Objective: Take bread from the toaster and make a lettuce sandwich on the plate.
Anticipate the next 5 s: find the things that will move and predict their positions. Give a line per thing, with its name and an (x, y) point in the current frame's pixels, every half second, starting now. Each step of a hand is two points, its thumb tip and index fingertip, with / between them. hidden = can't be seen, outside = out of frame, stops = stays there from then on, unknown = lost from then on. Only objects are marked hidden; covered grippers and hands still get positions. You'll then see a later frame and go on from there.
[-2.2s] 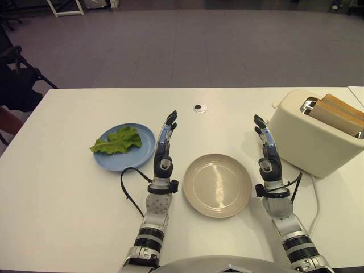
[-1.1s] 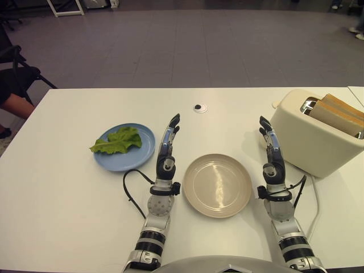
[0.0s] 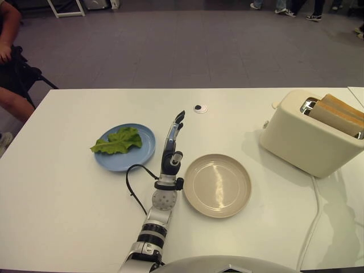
white bread slice: (340, 119) (341, 116) (343, 113) (304, 118) (223, 178) (218, 183) stops
green lettuce leaf: (118, 142) (118, 142) (118, 142) (118, 142) (118, 142) (119, 141) (120, 139) (125, 133) (143, 135) (214, 173) (219, 184)
left robot hand: (179, 155)/(184, 111) (182, 156)/(188, 111) (185, 157)/(192, 112) (184, 156)/(191, 111) (183, 155)/(190, 109) (166, 151)/(163, 113) (140, 146)/(125, 117) (136, 142)/(128, 111) (147, 146)/(144, 116) (214, 184)/(218, 168) (218, 214)/(230, 177)
right robot hand: outside outside (349, 109)/(357, 100) (307, 115)/(307, 107) (227, 166)/(227, 155) (228, 170)/(222, 145) (237, 171)/(224, 127) (236, 174)/(224, 132) (238, 174)/(226, 133) (249, 165)/(238, 117) (262, 155)/(258, 107)

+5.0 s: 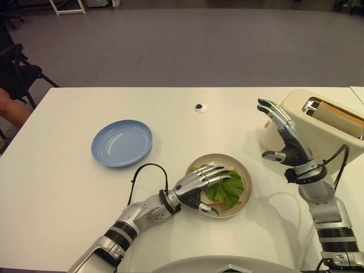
white bread slice: (218, 184) (218, 186) (218, 186) (218, 186) (218, 186) (212, 194) (213, 190) (212, 189) (212, 190) (213, 188) (213, 176)
white bread slice: (334, 125) (334, 125) (333, 122) (340, 106) (237, 166) (215, 176) (213, 179) (211, 182) (210, 182) (211, 180) (212, 169)
green lettuce leaf: (219, 184) (219, 184) (219, 184) (219, 184) (219, 184) (212, 192) (211, 187) (211, 185) (211, 185) (212, 184) (213, 172)
beige plate: (217, 185) (217, 185) (217, 185) (217, 185) (217, 185) (212, 193) (212, 190) (212, 189) (212, 190) (212, 189) (213, 176)
left robot hand: (218, 214)/(230, 177) (197, 180)/(198, 129) (195, 180)/(197, 132) (193, 178)/(193, 134) (191, 172)/(190, 130) (181, 167)/(179, 119) (190, 187)/(197, 136) (197, 215)/(214, 166) (202, 233)/(223, 194) (202, 237)/(214, 213) (203, 230)/(204, 224)
right robot hand: (262, 155)/(258, 107) (359, 120)/(363, 105) (347, 125)/(357, 113) (363, 115)/(363, 100) (249, 158)/(252, 143) (222, 163)/(224, 152) (219, 165)/(221, 154) (216, 168)/(218, 157) (227, 169)/(222, 146) (237, 201)/(227, 173) (220, 234)/(219, 226)

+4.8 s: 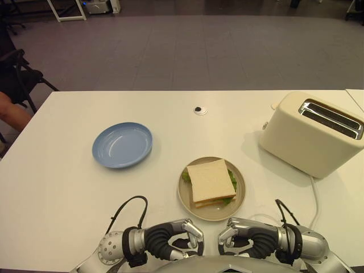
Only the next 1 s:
white bread slice: (213, 188) (214, 157) (212, 138)
white bread slice: (211, 181) (214, 151) (212, 132)
green lettuce leaf: (212, 184) (215, 155) (213, 136)
beige plate: (212, 189) (215, 158) (213, 139)
left robot hand: (197, 254)/(201, 248) (212, 195)/(209, 188) (202, 169)/(198, 146)
right robot hand: (224, 254)/(221, 247) (215, 204)/(216, 194) (222, 164)/(222, 147)

